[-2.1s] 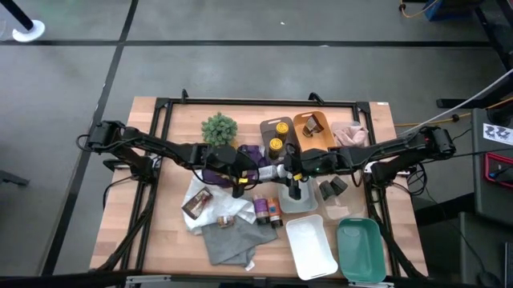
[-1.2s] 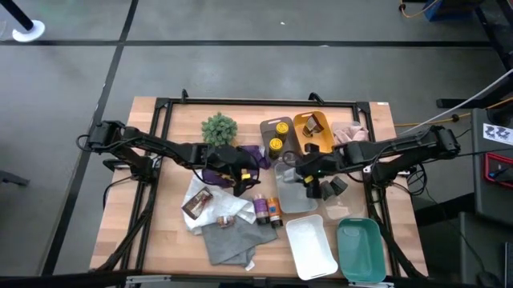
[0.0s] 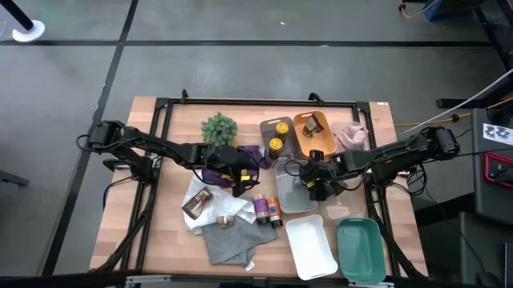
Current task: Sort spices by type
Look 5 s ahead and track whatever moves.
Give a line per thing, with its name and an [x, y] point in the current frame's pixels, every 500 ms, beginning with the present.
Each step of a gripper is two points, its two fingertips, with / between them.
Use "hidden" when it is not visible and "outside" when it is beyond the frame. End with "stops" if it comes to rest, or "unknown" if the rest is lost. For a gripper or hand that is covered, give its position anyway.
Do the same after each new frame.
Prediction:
small pinkish spice jar: hidden hidden hidden hidden hidden hidden hidden hidden hidden [253, 186] [277, 212]
robot's left gripper: [259, 170]/[260, 183] [254, 161]/[255, 173] [227, 158]/[231, 169] [217, 158]/[222, 168] [216, 160]/[222, 170] [216, 163]/[220, 168] [223, 159]/[227, 165] [231, 160]/[234, 166] [239, 168]/[241, 175] [252, 181]/[252, 188] [274, 205]/[272, 215]
robot's right gripper: [303, 184]/[304, 172] [303, 184]/[303, 169] [306, 182]/[307, 166] [305, 181]/[305, 165] [305, 181]/[305, 165] [305, 181]/[305, 165] [305, 181]/[305, 165] [307, 177]/[307, 161] [309, 183]/[311, 167] [315, 204]/[318, 187] [324, 223]/[328, 206]

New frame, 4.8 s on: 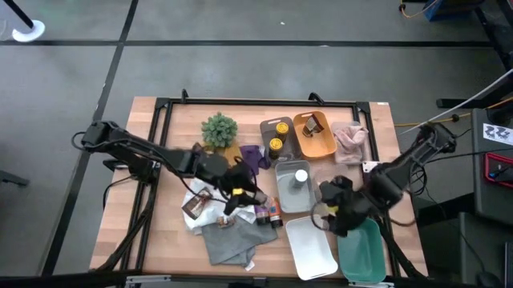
small pinkish spice jar: [265, 201] [295, 230] [301, 232] [300, 233] [299, 234] [298, 234] [297, 235] stops
robot's left gripper: [262, 194]/[261, 202] [294, 221]/[291, 231] [304, 226]/[302, 236] [300, 226]/[299, 235] [301, 227]/[299, 236] [301, 227]/[299, 236] [301, 227]/[299, 236] [301, 228]/[299, 237] [301, 230]/[297, 240] [301, 230]/[297, 241] [295, 222]/[291, 234]
robot's right gripper: [322, 217]/[325, 201] [325, 224]/[328, 206] [325, 218]/[328, 200] [325, 217]/[328, 199] [325, 217]/[328, 199] [318, 230]/[321, 212] [305, 236]/[309, 219] [303, 237]/[307, 221] stops

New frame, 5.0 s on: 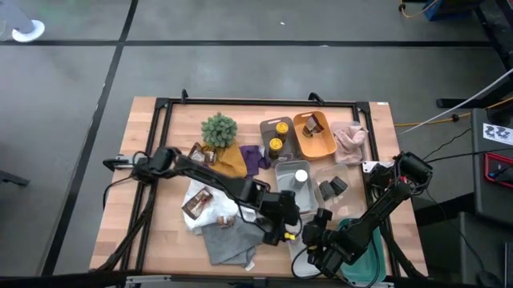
purple-labelled spice bottle: [261, 209] hidden hidden hidden hidden hidden hidden hidden hidden [270, 214] [280, 214]
robot's left gripper: [295, 222]/[291, 234] [269, 213]/[261, 222] [267, 210]/[257, 216] [268, 210]/[259, 216] [268, 211]/[258, 217] [260, 208]/[252, 215] [260, 208]/[252, 216] [259, 208]/[252, 217] [262, 210]/[258, 217] [265, 207]/[262, 214] [274, 207]/[271, 216]
robot's right gripper: [303, 240]/[307, 224] [305, 242]/[309, 226] [306, 245]/[309, 227] [308, 245]/[311, 228] [308, 245]/[311, 227] [308, 246]/[311, 228] [308, 246]/[311, 228] [304, 251]/[307, 233] [300, 244]/[304, 227] [296, 238]/[300, 220] [287, 227]/[291, 209]

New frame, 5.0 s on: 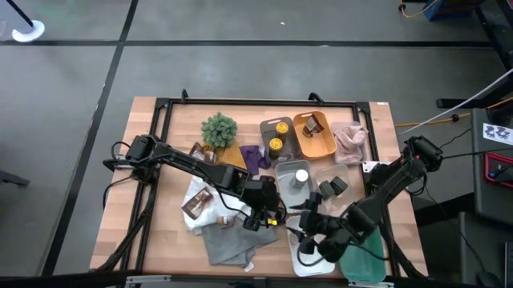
purple-labelled spice bottle: [280, 214] [281, 214] [283, 214] [284, 215] [298, 219] [314, 223] [330, 227] hidden hidden hidden hidden
robot's left gripper: [274, 207]/[271, 216] [279, 208]/[276, 217] [283, 208]/[281, 217] [286, 211]/[283, 221] [287, 210]/[282, 223] [278, 208]/[273, 222] [278, 208]/[273, 222] [278, 208]/[273, 222] [278, 208]/[273, 222] [278, 208]/[273, 222] [274, 204]/[268, 217]
robot's right gripper: [287, 227]/[291, 209] [286, 225]/[288, 207] [286, 225]/[288, 206] [286, 223]/[287, 207] [287, 225]/[288, 211] [307, 231]/[308, 217] [333, 236]/[336, 223] [360, 245]/[365, 233] [361, 253]/[367, 242] [360, 253]/[368, 239] [368, 257]/[376, 242]

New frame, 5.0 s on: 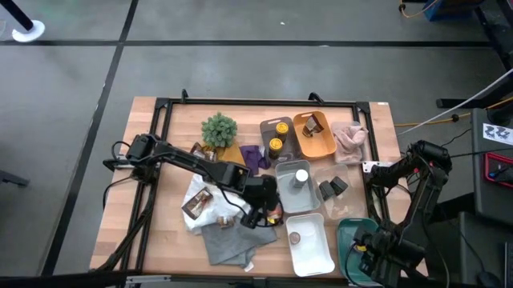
orange-labelled spice bottle: [275, 211] [275, 211] [276, 211] [277, 210] [276, 211] [274, 212] [275, 213] [282, 215] [287, 217] stops
robot's left gripper: [274, 204]/[268, 217] [275, 201]/[266, 212] [278, 201]/[269, 211] [276, 198]/[268, 208] [272, 200]/[267, 208] [270, 202]/[265, 210] [265, 204]/[261, 214] [273, 211]/[270, 221] [281, 212]/[277, 223] [286, 213]/[282, 224] [285, 213]/[281, 225]
robot's right gripper: [368, 257]/[376, 242] [368, 257]/[377, 242] [368, 259]/[376, 245] [367, 260]/[375, 245] [363, 265]/[371, 250] [340, 257]/[347, 242] [320, 242]/[325, 224] [298, 232]/[299, 213] [297, 232]/[297, 213] [296, 229]/[297, 211] [295, 228]/[296, 213]

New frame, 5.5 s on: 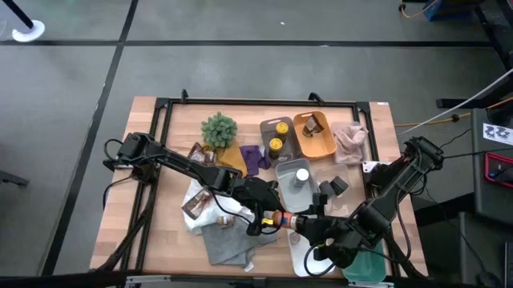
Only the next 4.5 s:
orange-labelled spice bottle: [289, 220] [296, 222] [298, 223] [338, 220] [350, 227] [355, 232] [354, 235] [354, 237] stops
robot's left gripper: [285, 211]/[281, 226] [283, 211]/[277, 227] [280, 209]/[274, 225] [275, 207]/[270, 222] stops
robot's right gripper: [297, 231]/[297, 216] [300, 229]/[301, 215] [304, 231]/[303, 217] [334, 228]/[336, 214] [354, 236]/[359, 223] [359, 237]/[365, 225] [356, 240]/[362, 229] stops

